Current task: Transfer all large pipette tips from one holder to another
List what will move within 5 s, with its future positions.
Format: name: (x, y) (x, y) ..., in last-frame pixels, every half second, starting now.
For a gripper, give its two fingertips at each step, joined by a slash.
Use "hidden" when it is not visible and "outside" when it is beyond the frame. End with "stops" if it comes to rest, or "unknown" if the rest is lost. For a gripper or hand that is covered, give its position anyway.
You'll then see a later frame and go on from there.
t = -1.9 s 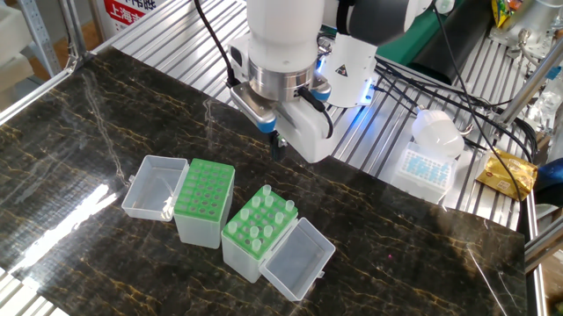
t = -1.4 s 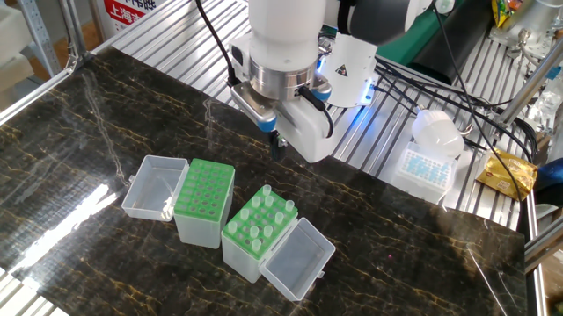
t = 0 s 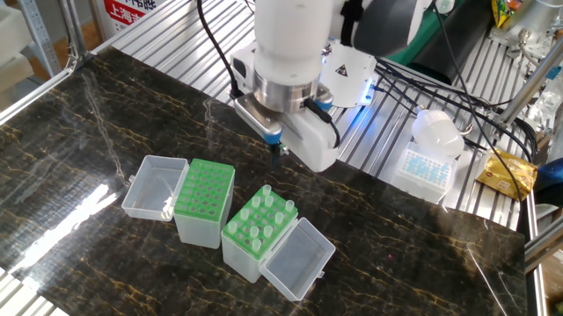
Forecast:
gripper: (278, 162)/(278, 162) (276, 173)/(276, 173) (275, 179)/(275, 179) (273, 184)/(273, 184) (270, 187)/(270, 187) (270, 187)/(270, 187) (270, 187)/(270, 187) (250, 175)/(286, 199) stops

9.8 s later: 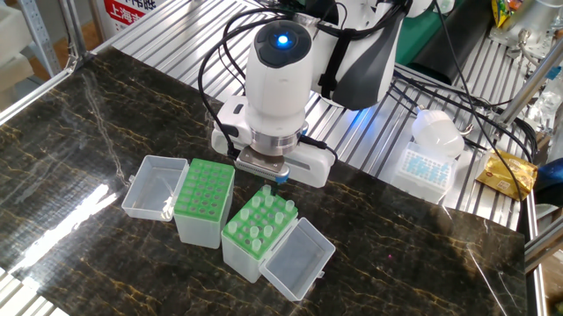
large translucent pipette tip: (266, 203) (265, 202) (265, 200) (267, 189) (270, 183) (272, 177) (270, 169) (271, 161) (268, 153) (254, 149) (240, 145)
gripper: (249, 184)/(289, 198) (249, 184)/(289, 198) (267, 190)/(270, 191) (269, 181)/(272, 182) (273, 169)/(276, 171) (276, 161)/(279, 163) (273, 152)/(276, 153) (276, 144)/(279, 145) (275, 134)/(278, 136) (271, 130)/(275, 132) (244, 128)/(248, 129)

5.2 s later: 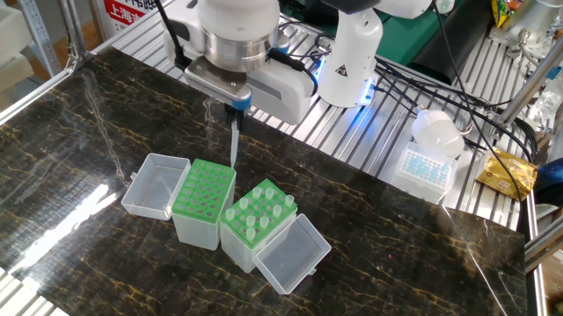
large translucent pipette tip: (234, 143) (235, 142) (235, 141) (229, 138) (215, 132) (205, 130) (200, 134) (200, 136) stops
gripper: (236, 123)/(239, 125) (236, 123)/(240, 124) (237, 122)/(240, 124) (236, 111)/(238, 114) (218, 103)/(221, 105) (203, 107)/(206, 110) (199, 112)/(202, 114) stops

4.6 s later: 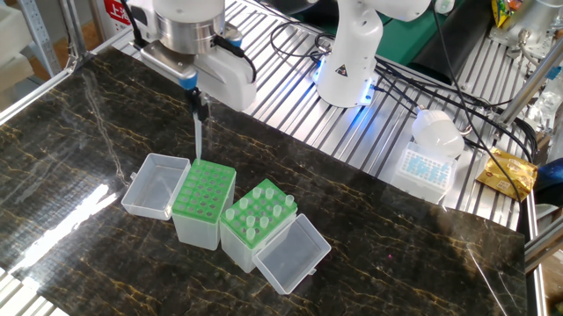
large translucent pipette tip: (198, 139) (197, 138) (199, 137) (199, 140) (199, 144) (200, 148) (200, 150) (201, 160) (202, 174) stops
gripper: (200, 116)/(203, 118) (197, 116)/(200, 117) (199, 114)/(202, 116) (200, 118)/(202, 119) (200, 122)/(203, 124) (200, 129)/(202, 130) (200, 130)/(203, 132) (200, 130)/(203, 132) (200, 130)/(203, 132) (186, 119)/(220, 142) (200, 117)/(230, 144)

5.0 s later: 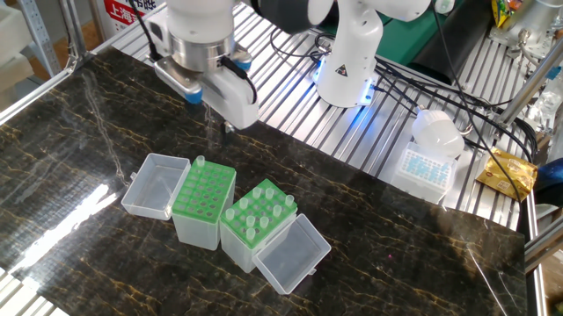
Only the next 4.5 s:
gripper: (194, 118)/(225, 143) (210, 118)/(237, 147) (229, 123)/(250, 155) (240, 133)/(256, 166) (246, 141)/(259, 176) (249, 153)/(260, 187) (252, 164)/(261, 199) stops

